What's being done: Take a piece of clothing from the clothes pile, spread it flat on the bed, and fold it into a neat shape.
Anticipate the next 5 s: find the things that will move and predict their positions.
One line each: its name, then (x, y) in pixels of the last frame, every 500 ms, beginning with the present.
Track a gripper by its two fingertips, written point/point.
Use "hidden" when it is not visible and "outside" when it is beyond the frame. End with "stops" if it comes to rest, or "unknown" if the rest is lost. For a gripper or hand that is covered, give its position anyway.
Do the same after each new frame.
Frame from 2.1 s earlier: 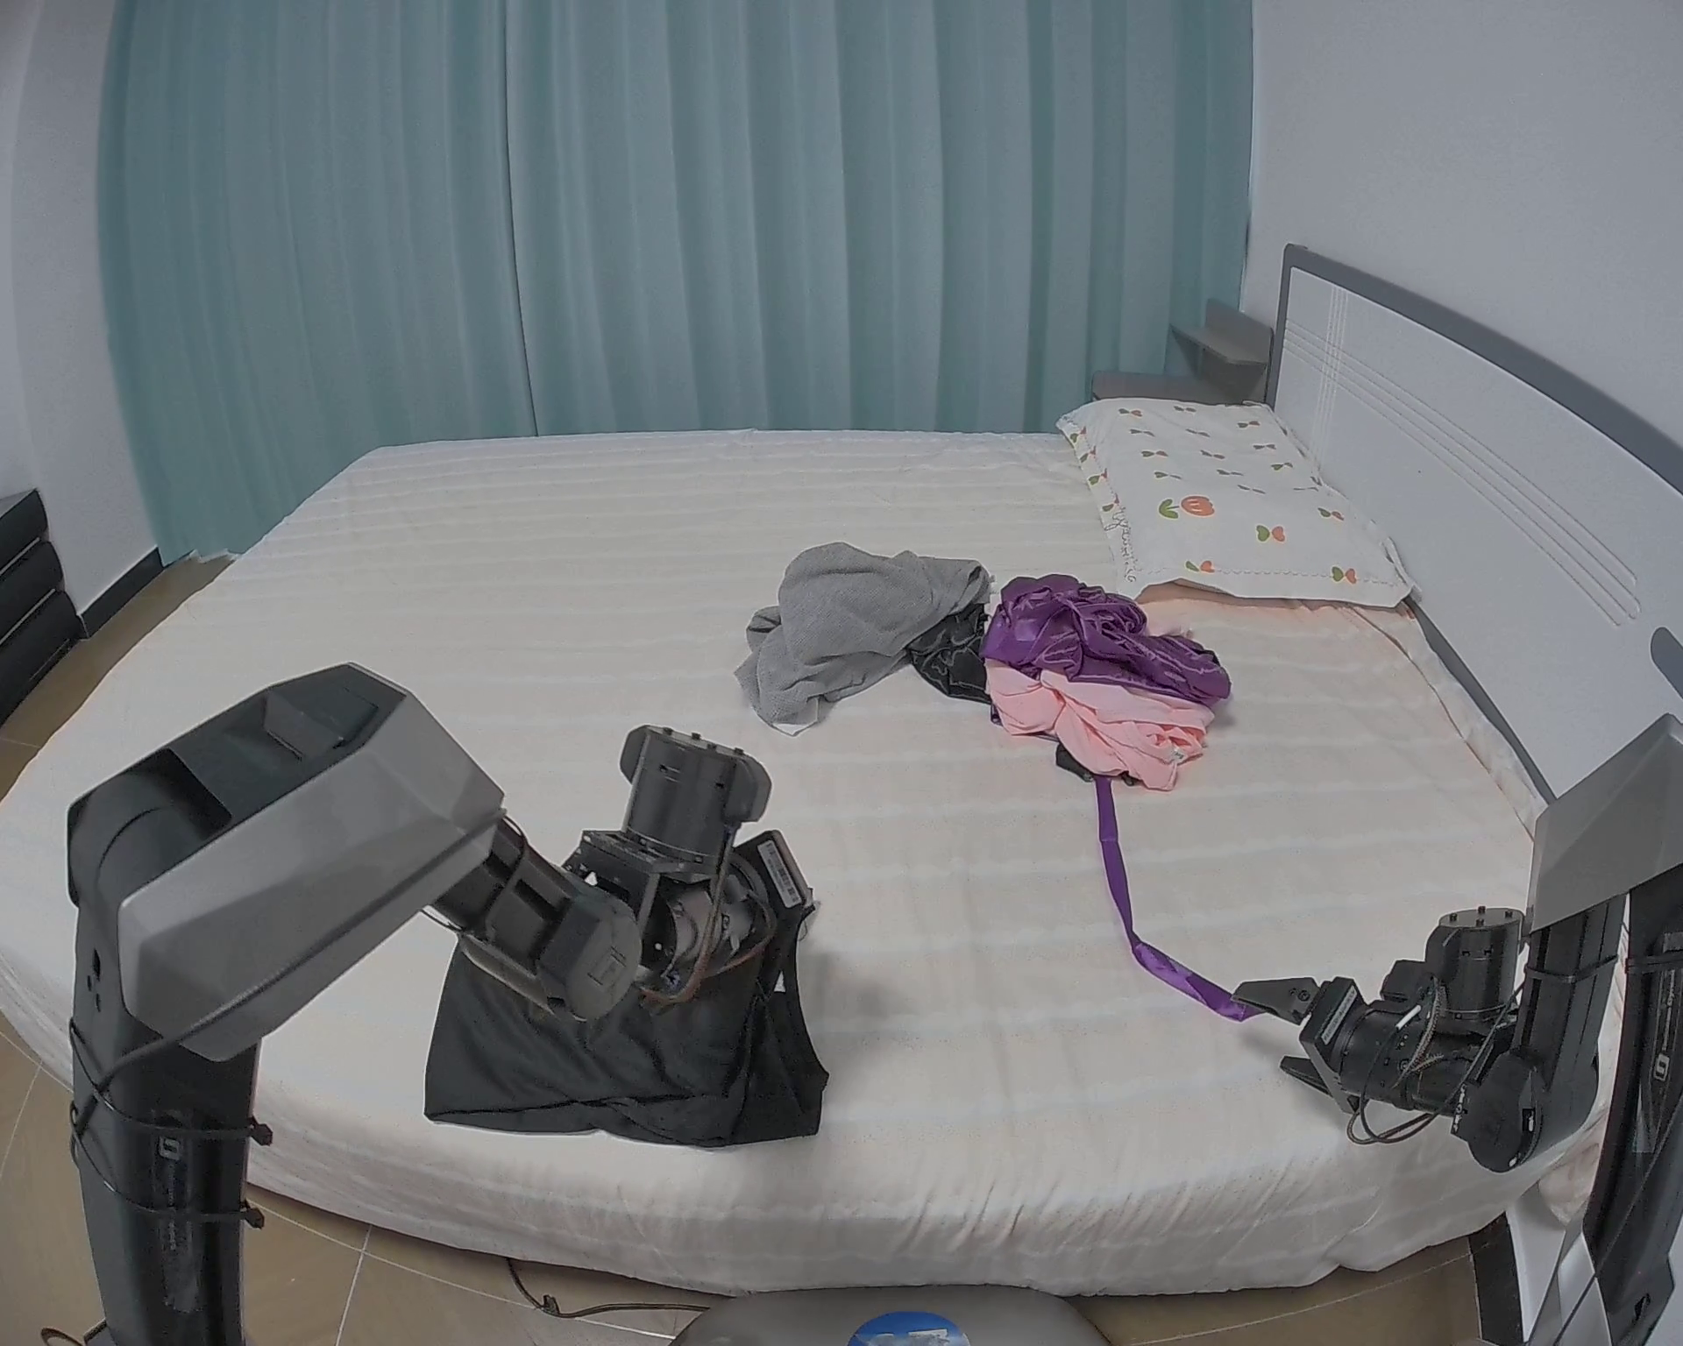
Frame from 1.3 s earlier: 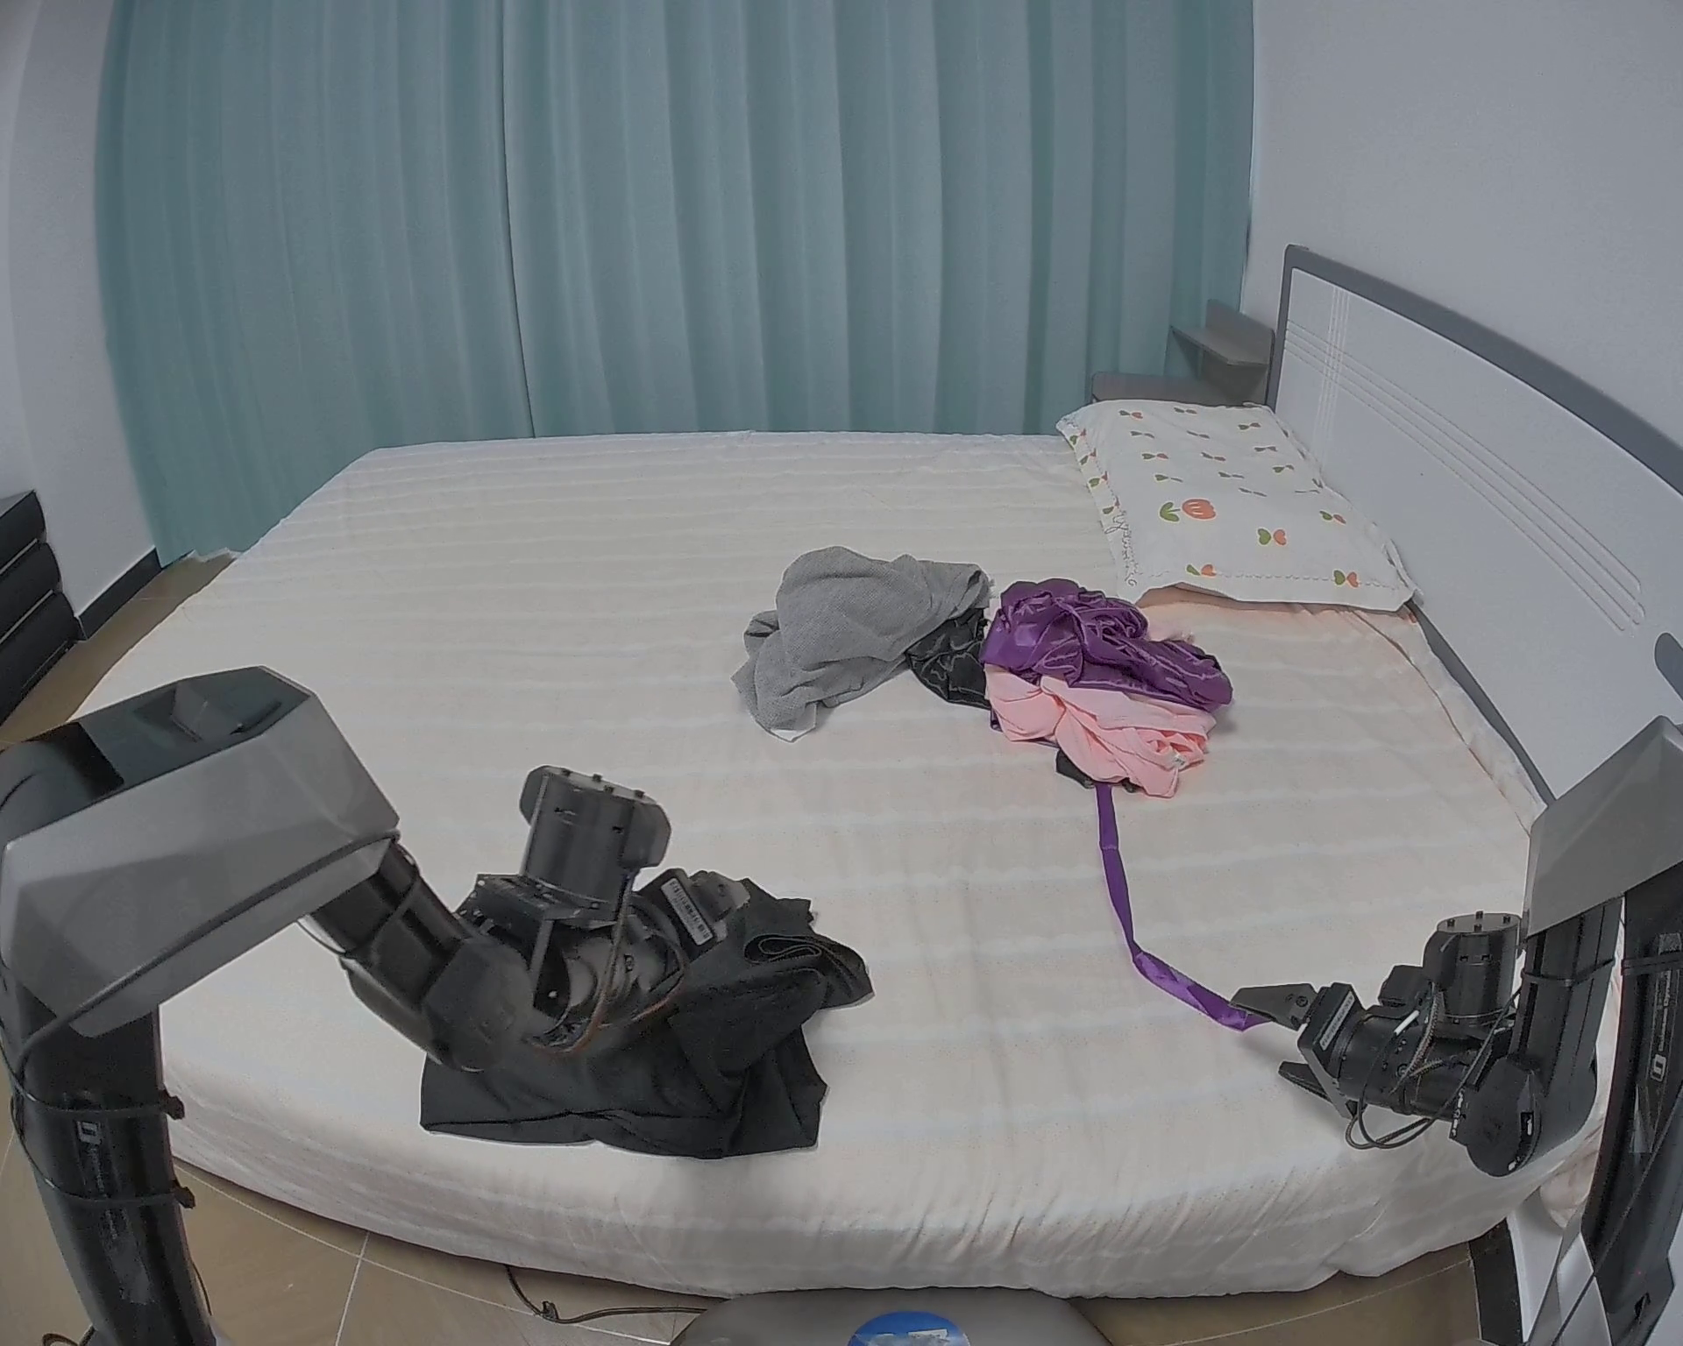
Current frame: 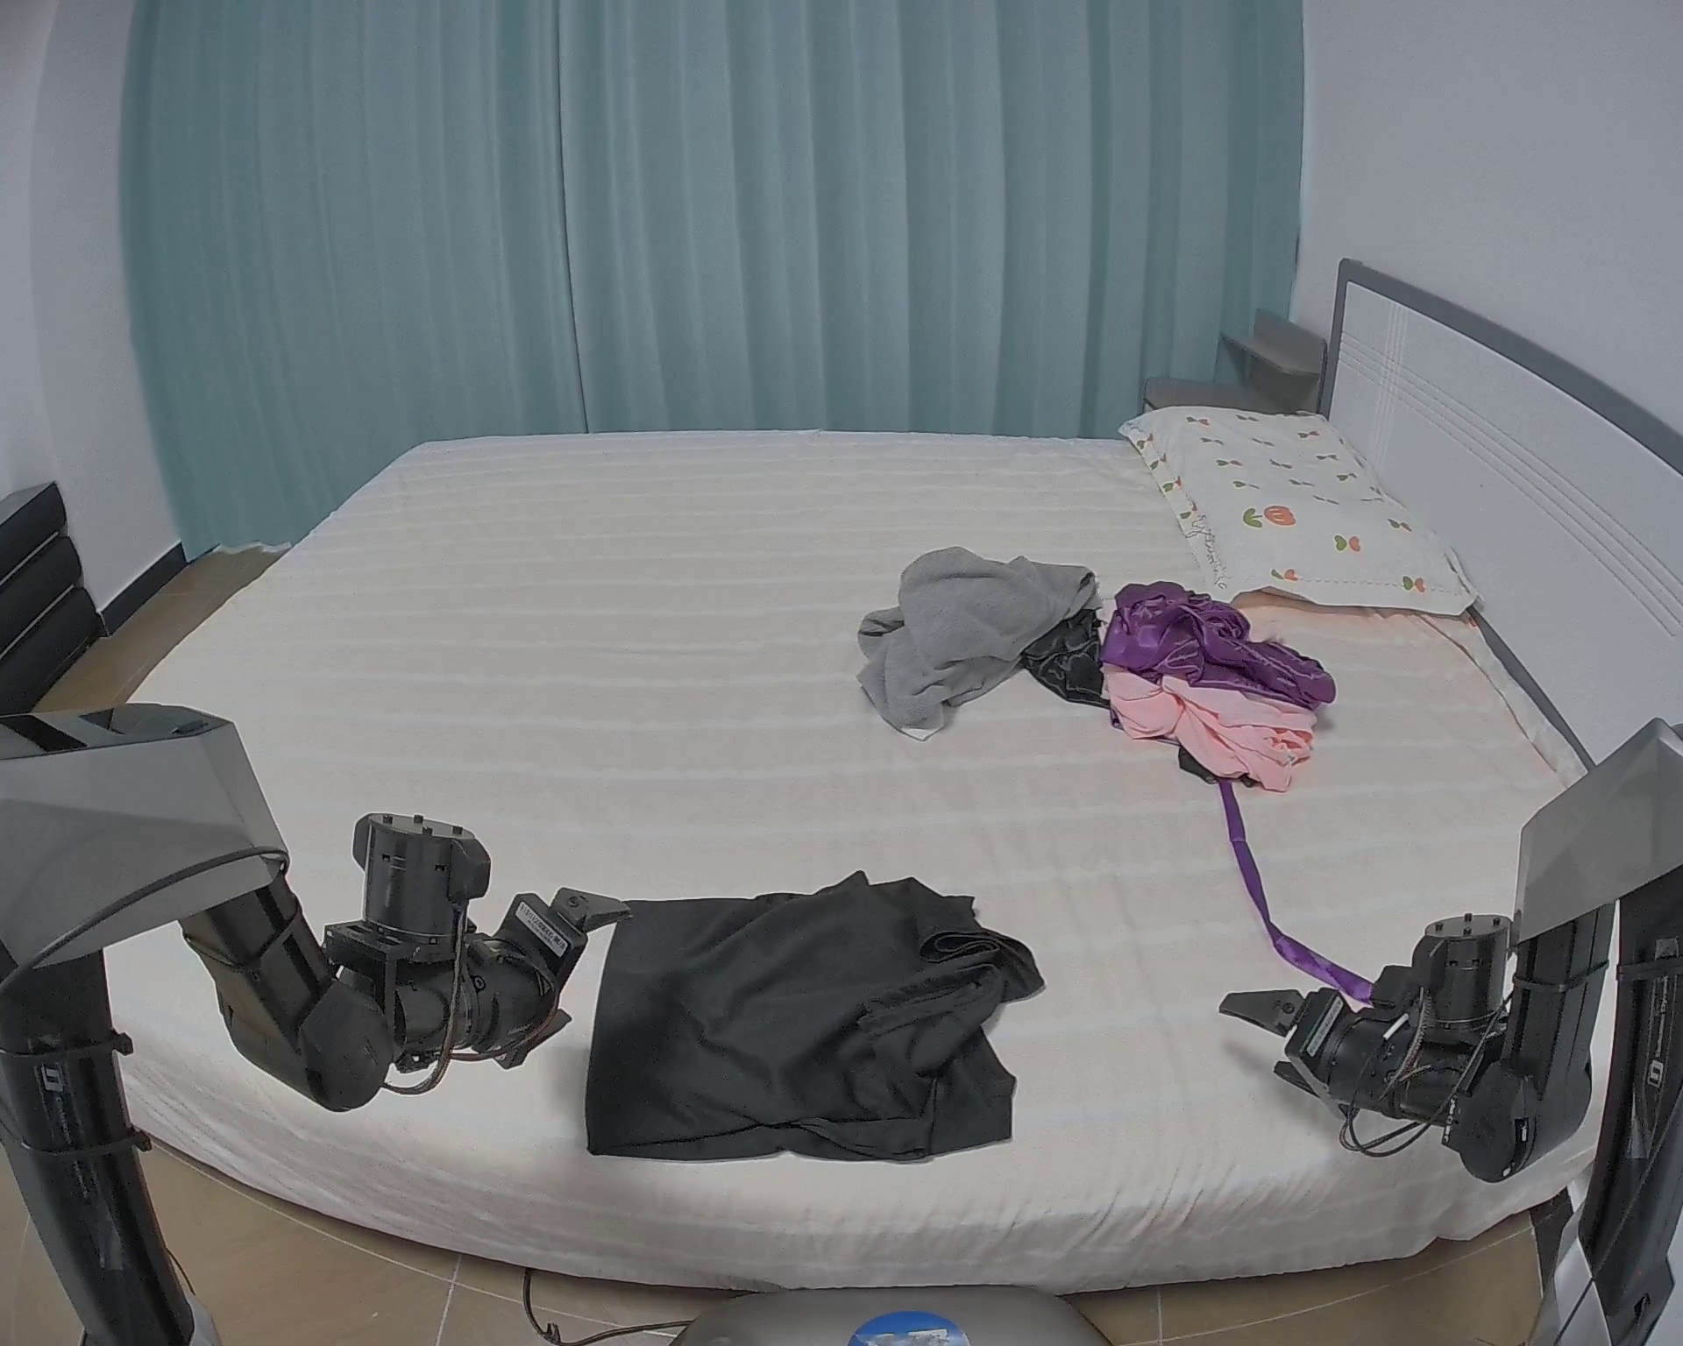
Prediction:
black garment: (802, 1023) (917, 1023) (965, 1031) (968, 1036) (972, 1036) (976, 1036) stops
robot's right gripper: (1224, 1006)/(1278, 1067) (1133, 1036)/(1220, 1069) (1080, 1034)/(1188, 1044) (1045, 1038)/(1160, 1034) (1129, 1052)/(1243, 1046) (1221, 1062)/(1322, 1067) (1166, 1047)/(1251, 1061) (1219, 1092)/(1224, 1093) (1230, 1097)/(1261, 1099) (1149, 1009)/(1232, 1032) (1056, 977)/(1142, 1014)

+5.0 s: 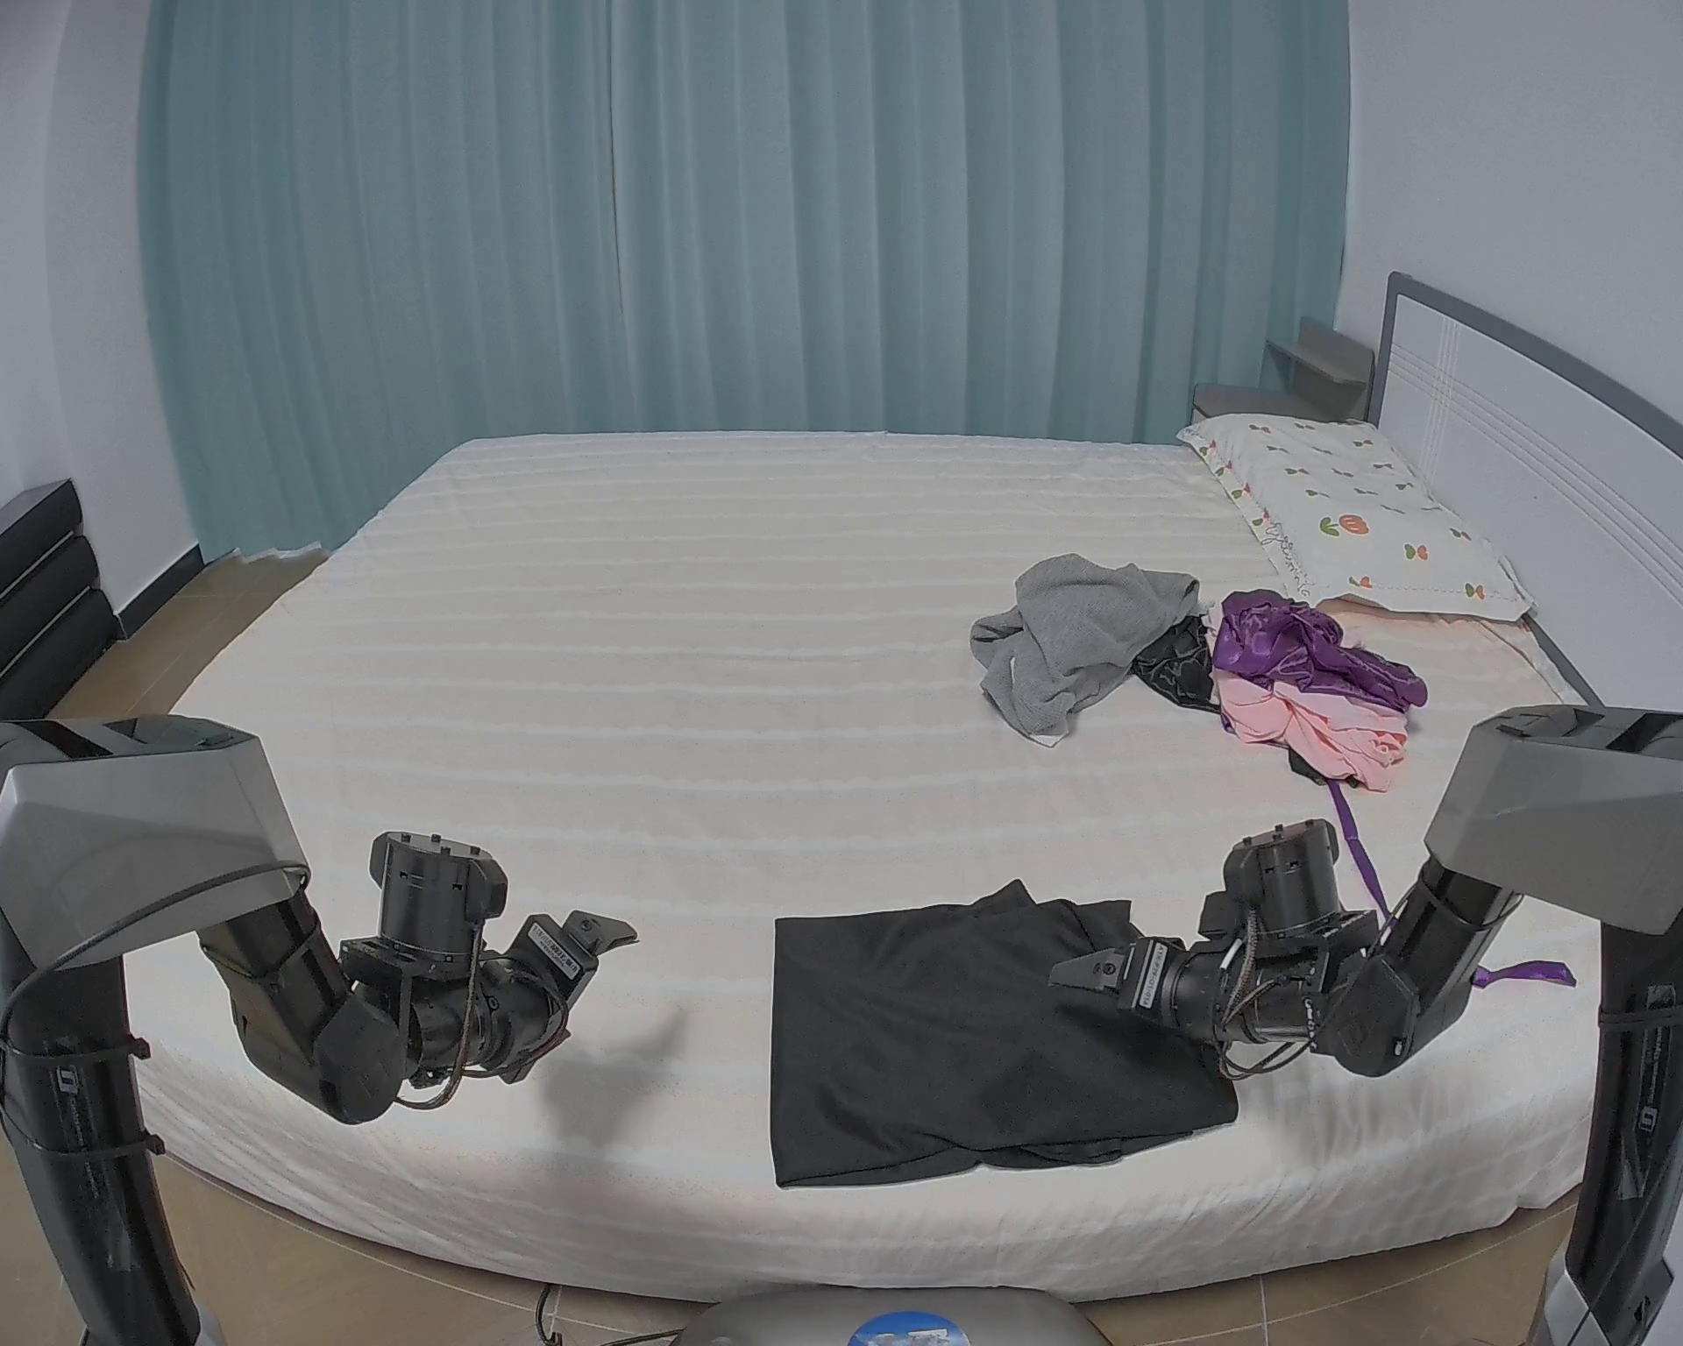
black garment: (989, 1038) (990, 1036) (991, 1033) (992, 1033) (993, 1033) (994, 1033) (991, 1018) (987, 1000) (955, 996) (865, 1001) (834, 1033)
robot's right gripper: (1056, 977)/(1142, 1014) (1063, 877)/(1146, 926) (1111, 857)/(1185, 906) (1141, 886)/(1146, 889) (1175, 880)/(1179, 883) (1149, 883)/(1218, 931) (1168, 950)/(1227, 1004) (1156, 982)/(1213, 1042) stops

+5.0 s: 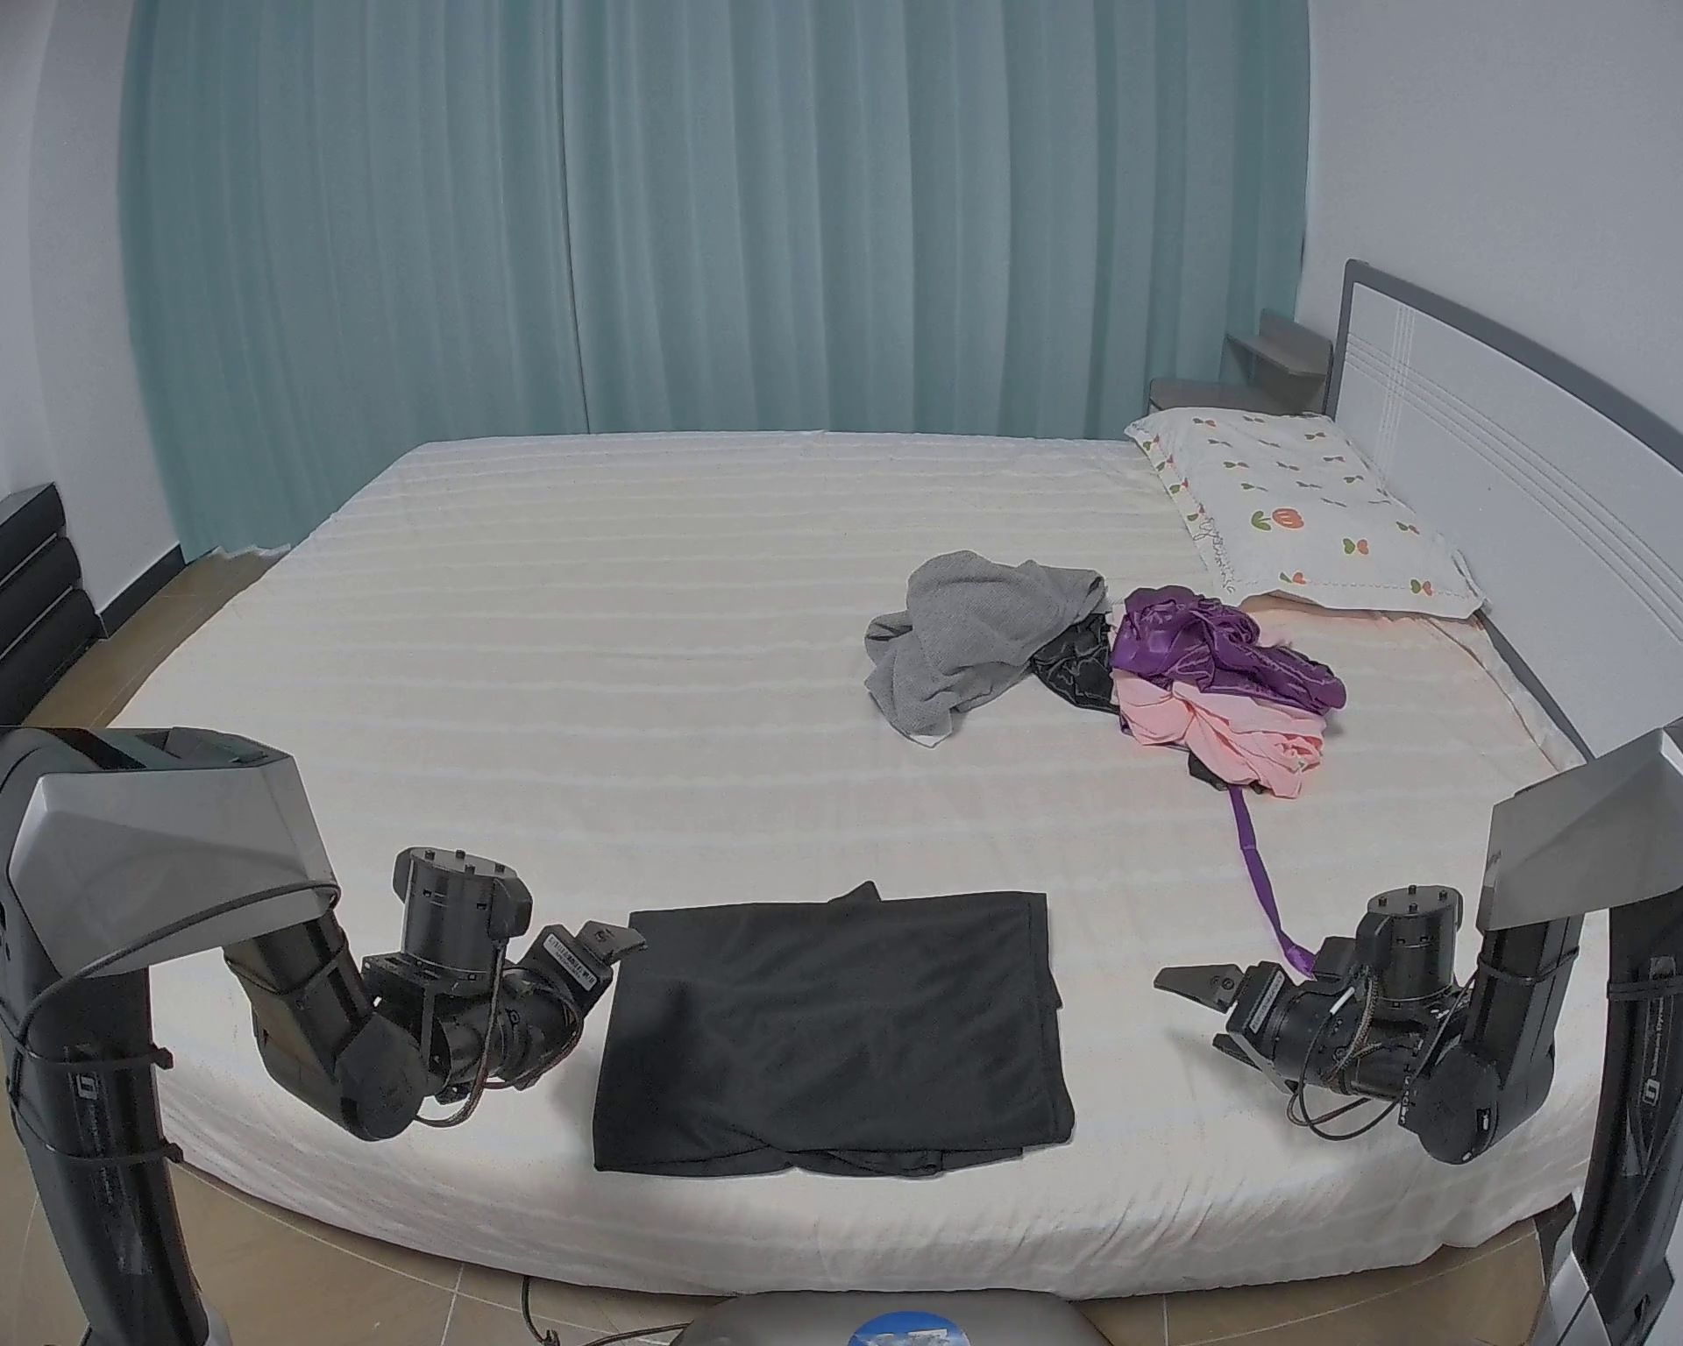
robot's left gripper: (565, 1032)/(633, 943) (587, 966)/(664, 890) (613, 941)/(701, 885) (645, 908)/(650, 904) (634, 900)/(637, 896) (631, 891)/(635, 886) (632, 890)/(636, 886) (616, 889)/(620, 884) (615, 888)/(629, 872) (587, 923)/(655, 845) (573, 933)/(637, 850)
robot's right gripper: (1161, 980)/(1218, 1040) (1151, 980)/(1209, 1038) (1138, 963)/(1196, 1020) (1108, 935)/(1169, 990) (1045, 871)/(1114, 926) (994, 867)/(1065, 919) (1005, 898)/(1027, 912) (1040, 877)/(1045, 879) (1042, 871)/(1050, 876) (1030, 887)/(1110, 935) (1014, 1022)/(1104, 1052)

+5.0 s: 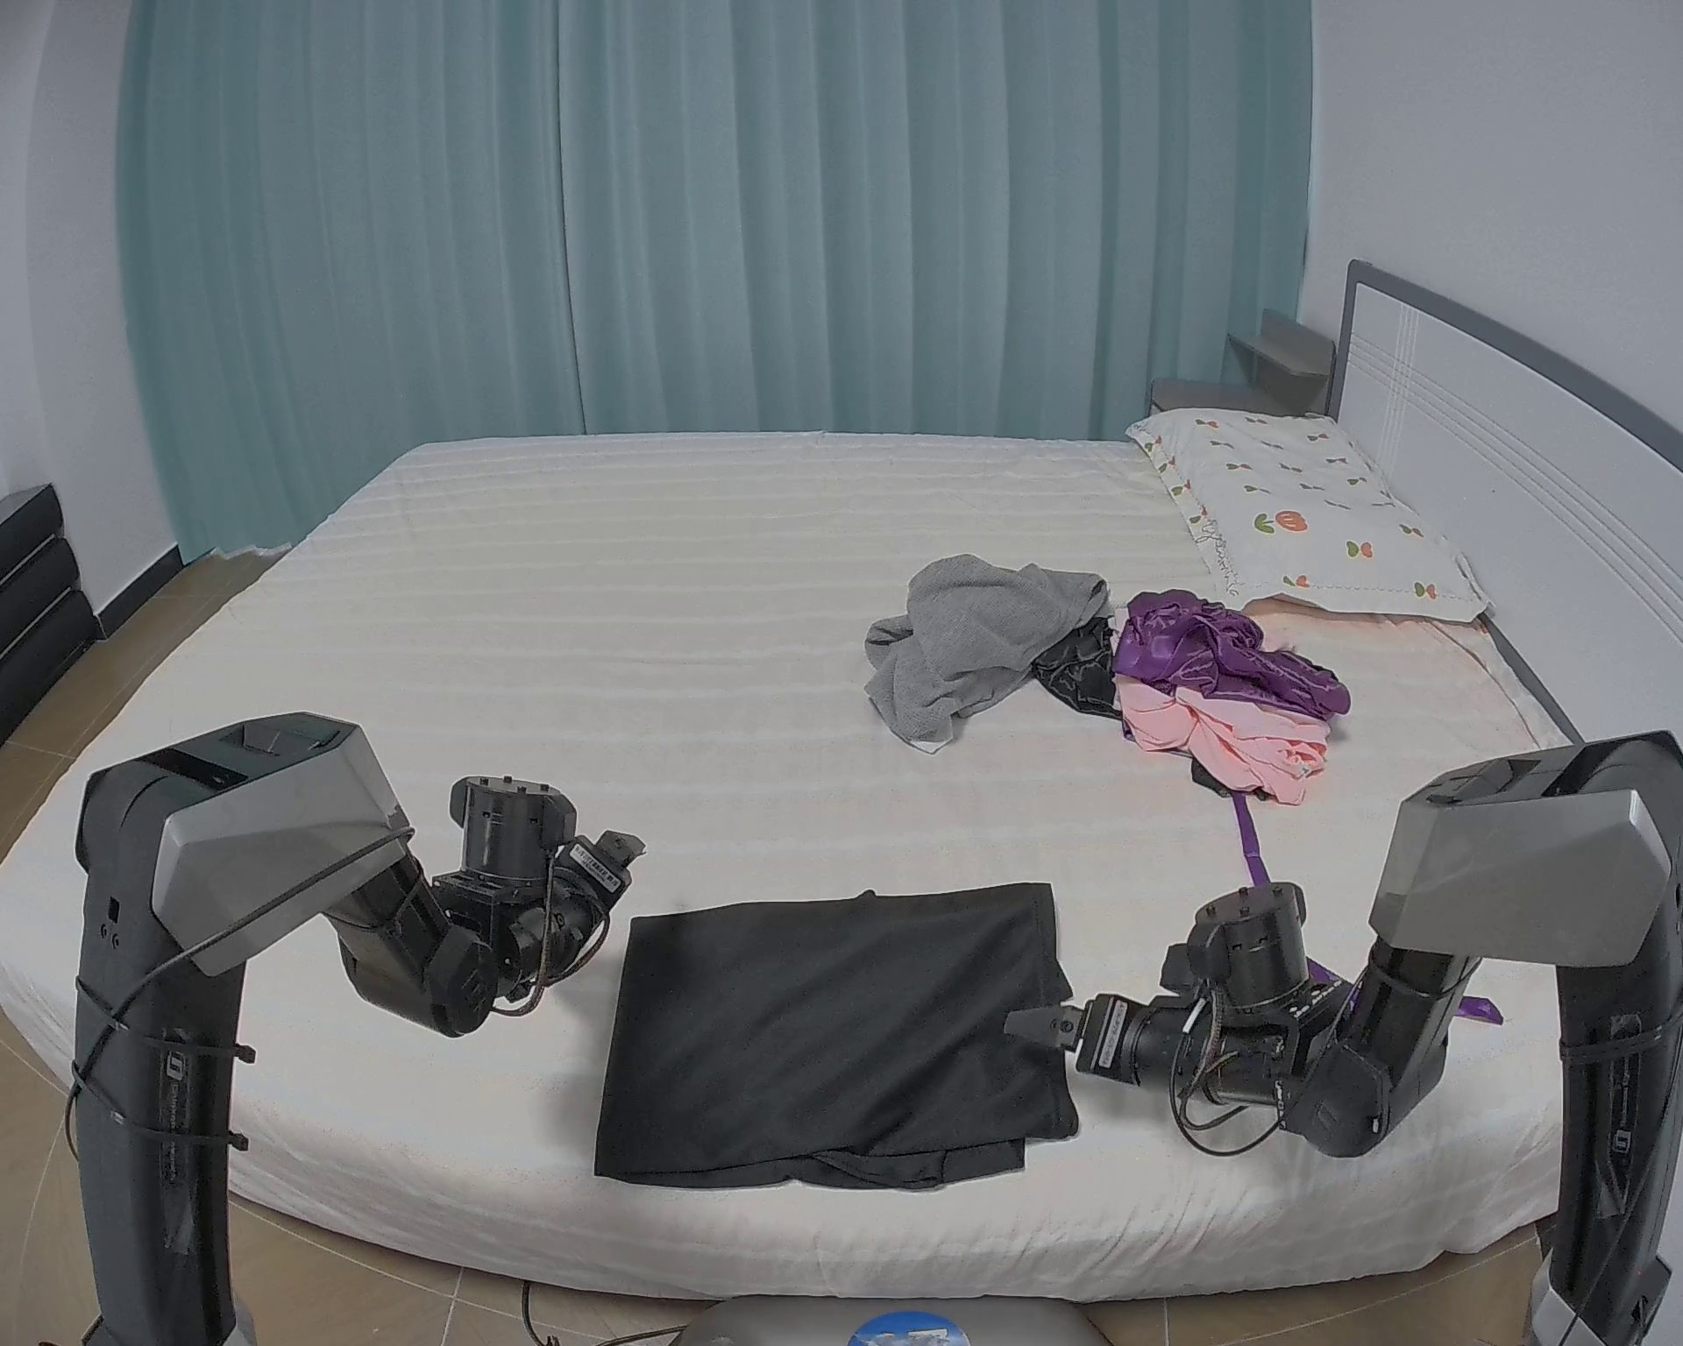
robot's right gripper: (1014, 1022)/(1104, 1052) (997, 1065)/(1092, 1081) (1053, 1119)/(1058, 1119) (1067, 1103)/(1073, 1104) (1068, 1114)/(1105, 1117) (1009, 947)/(1102, 973) (992, 874)/(1078, 912) (1010, 902)/(1035, 913) (1038, 895)/(1043, 898) (1047, 894)/(1056, 899) (1037, 866)/(1117, 922)

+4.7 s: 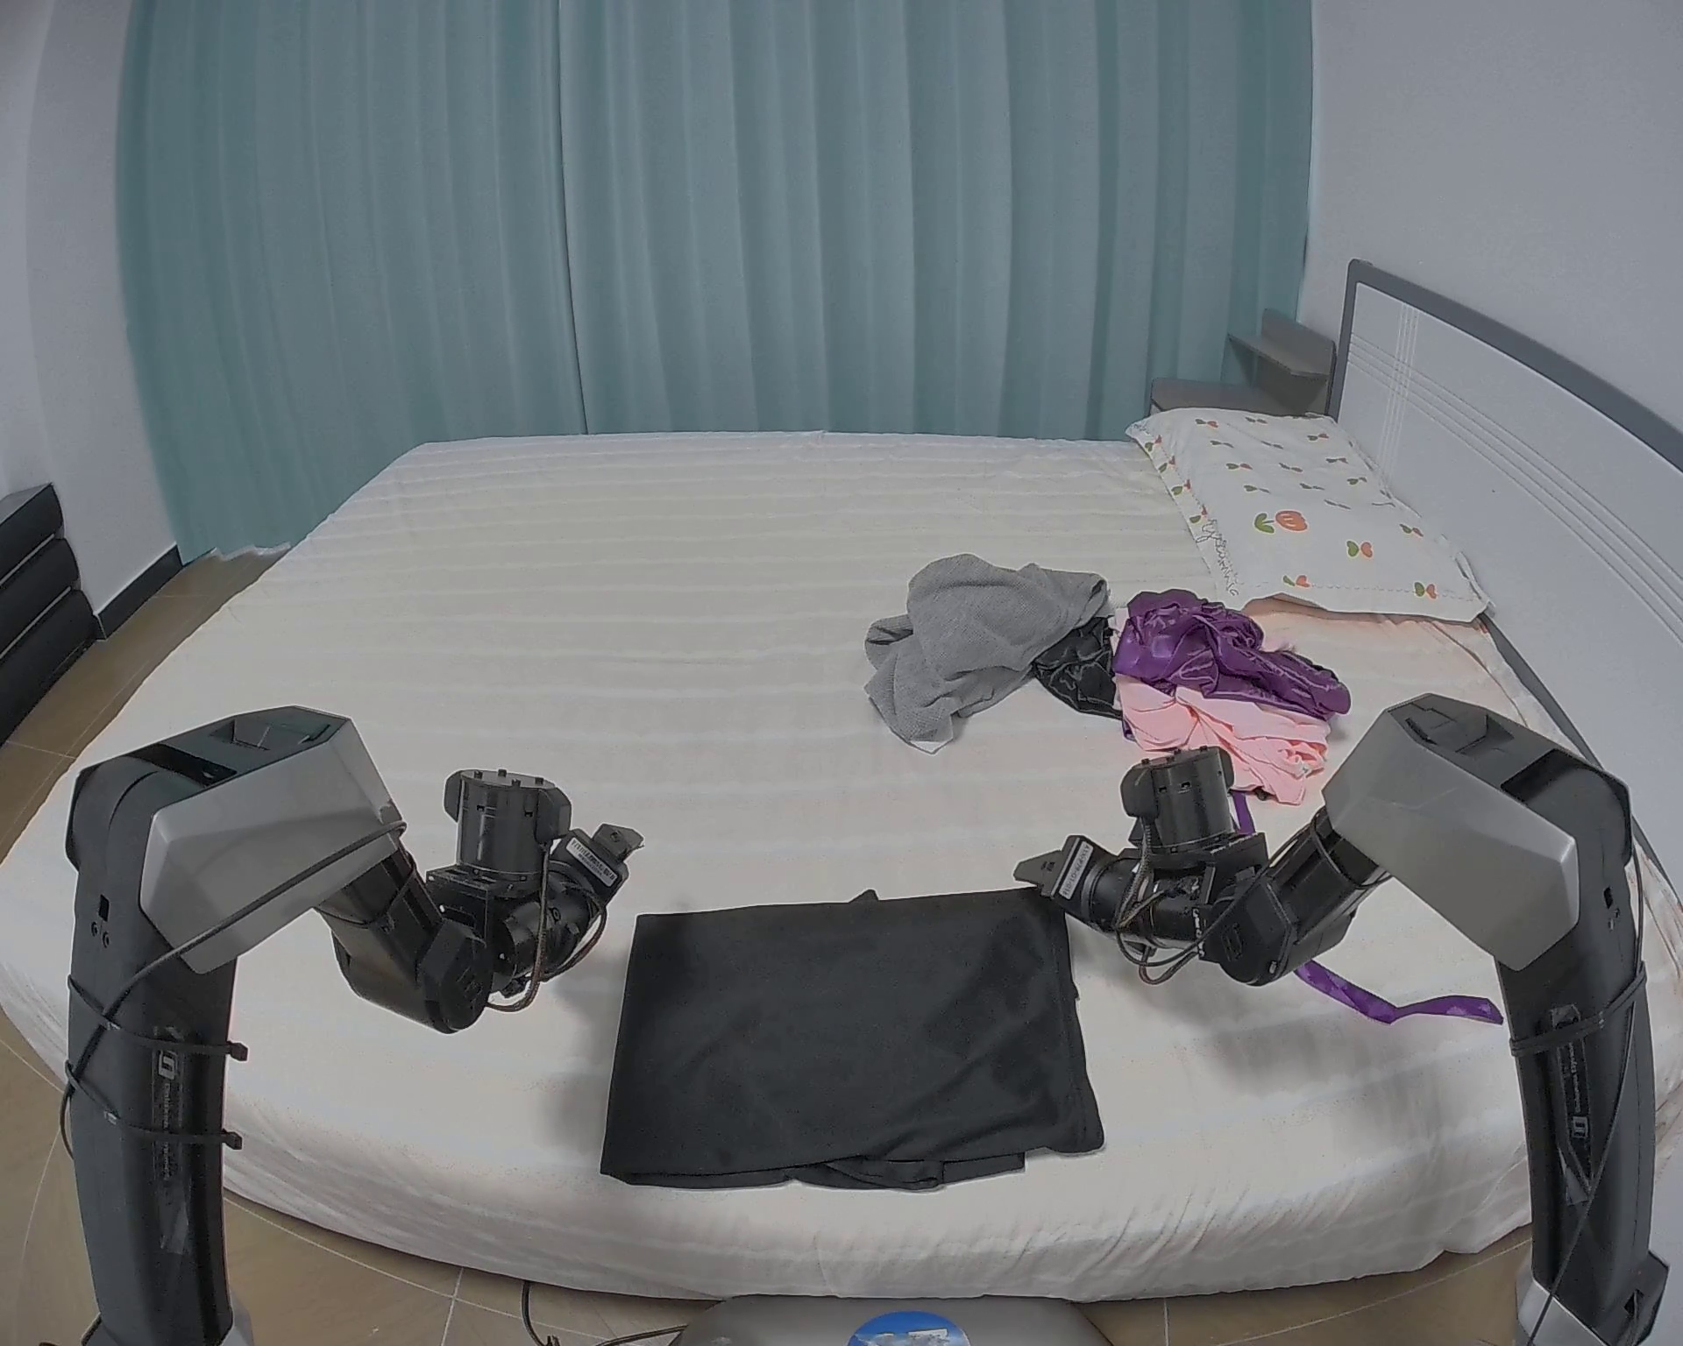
black garment: (852, 1038) (852, 1038) (852, 1033) (852, 1005) (839, 1003) (822, 1009) (812, 1012) stops
robot's left gripper: (571, 928)/(634, 844) (575, 965)/(642, 881) (574, 1018)/(643, 929) (575, 1019)/(643, 927) (564, 987)/(629, 894) (568, 974)/(645, 901) (580, 1001)/(666, 941) (593, 1007)/(666, 959) (617, 978)/(623, 974) (607, 975)/(612, 971) (601, 970)/(606, 966)
robot's right gripper: (1025, 872)/(1086, 910) (1082, 898)/(1157, 961) (1177, 917)/(1220, 1005) (1191, 936)/(1227, 1028) (1185, 965)/(1222, 1055) (1179, 980)/(1218, 1067) stops

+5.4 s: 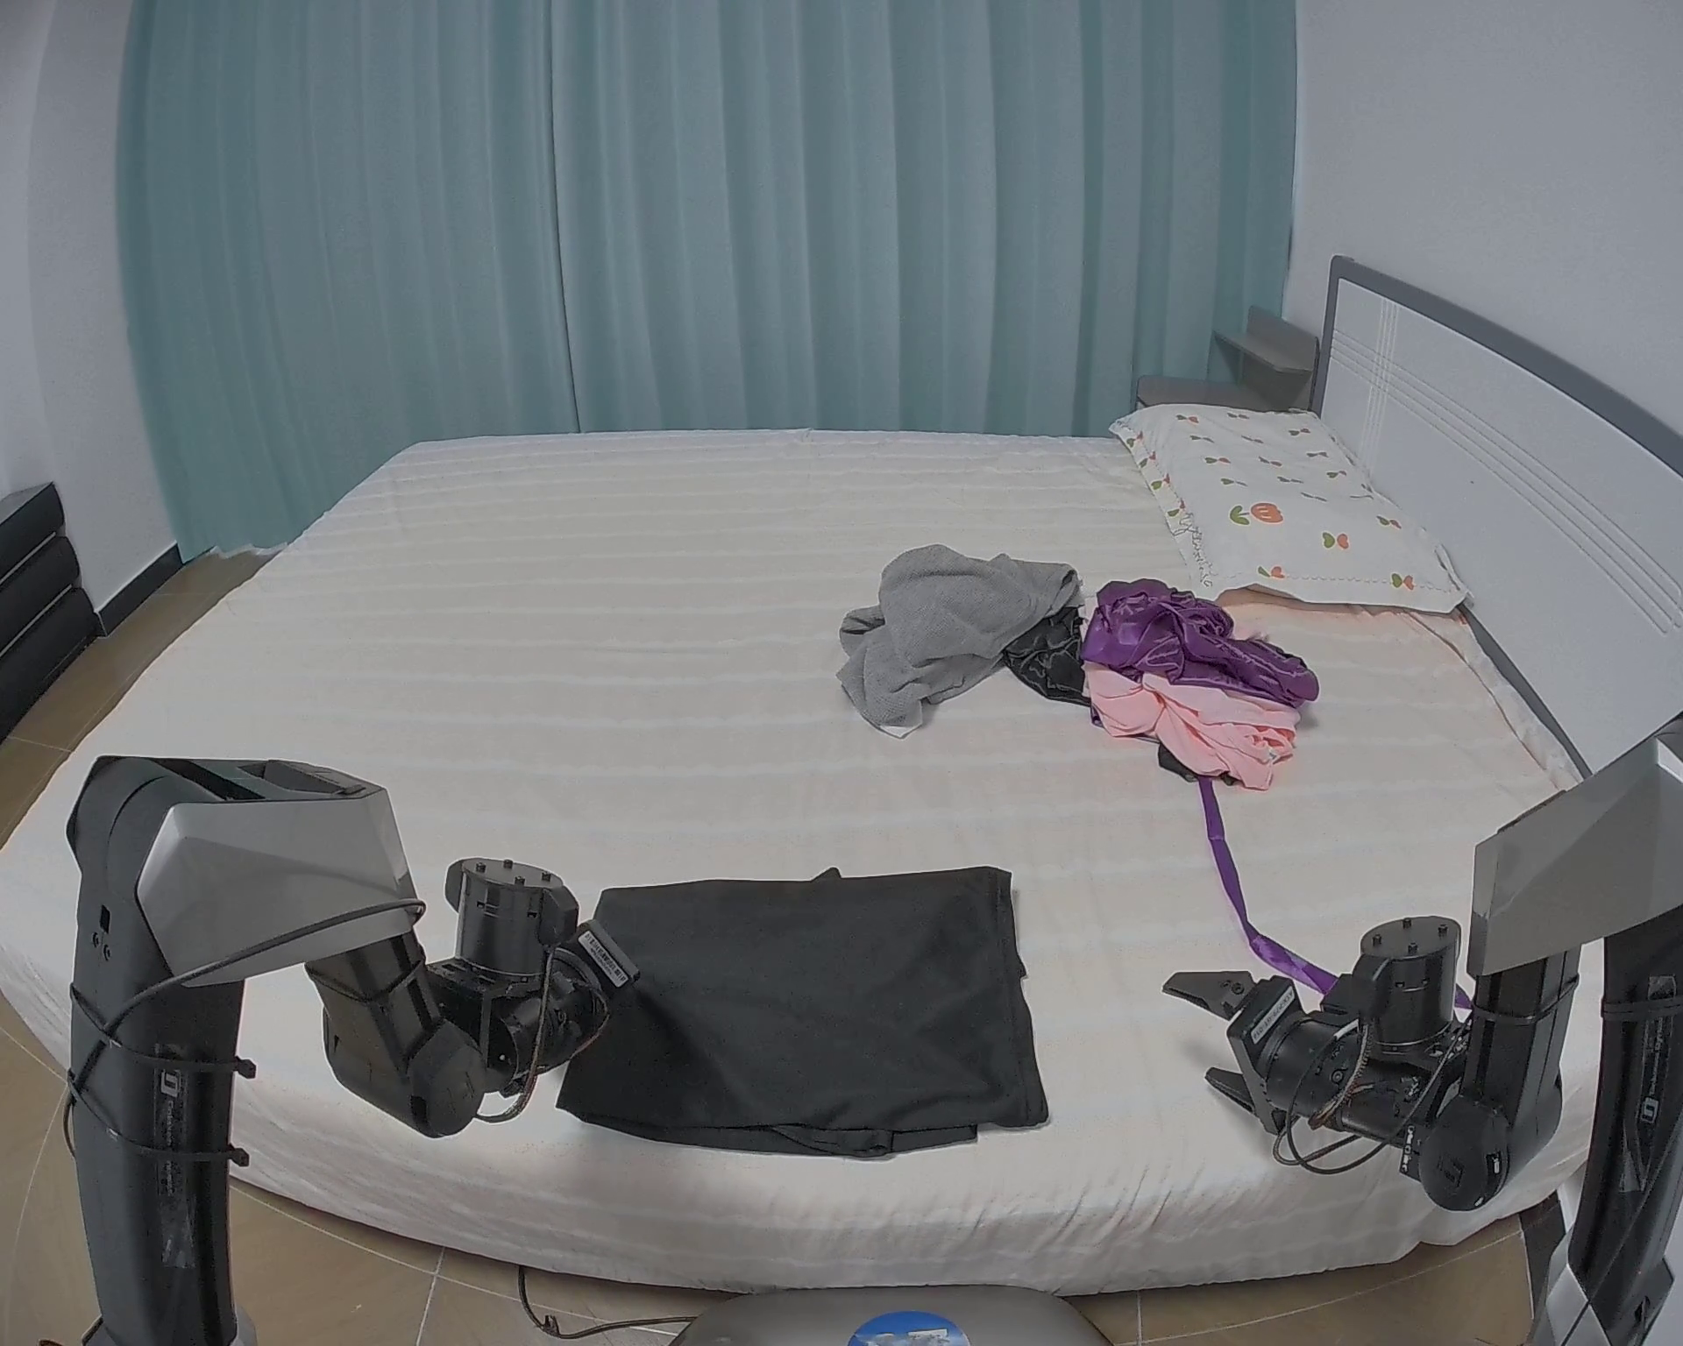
robot's left gripper: (600, 968)/(605, 964) (593, 963)/(597, 959) (579, 964)/(583, 959) (576, 972)/(581, 968) (579, 979)/(585, 974) (565, 1000)/(609, 959) (545, 1015)/(619, 938) (493, 946)/(561, 857) (331, 802)/(410, 713) (136, 778)/(231, 721) (4, 926)/(97, 927)
robot's right gripper: (1173, 985)/(1213, 1073) (1173, 985)/(1213, 1072) (1173, 984)/(1213, 1071) (1174, 984)/(1213, 1071) (1173, 985)/(1213, 1072) (1171, 986)/(1212, 1073) (1170, 988)/(1210, 1075) (1225, 904)/(1262, 995) (1414, 790)/(1463, 846) (1542, 932)/(1602, 915) (1582, 1078)/(1658, 1005)

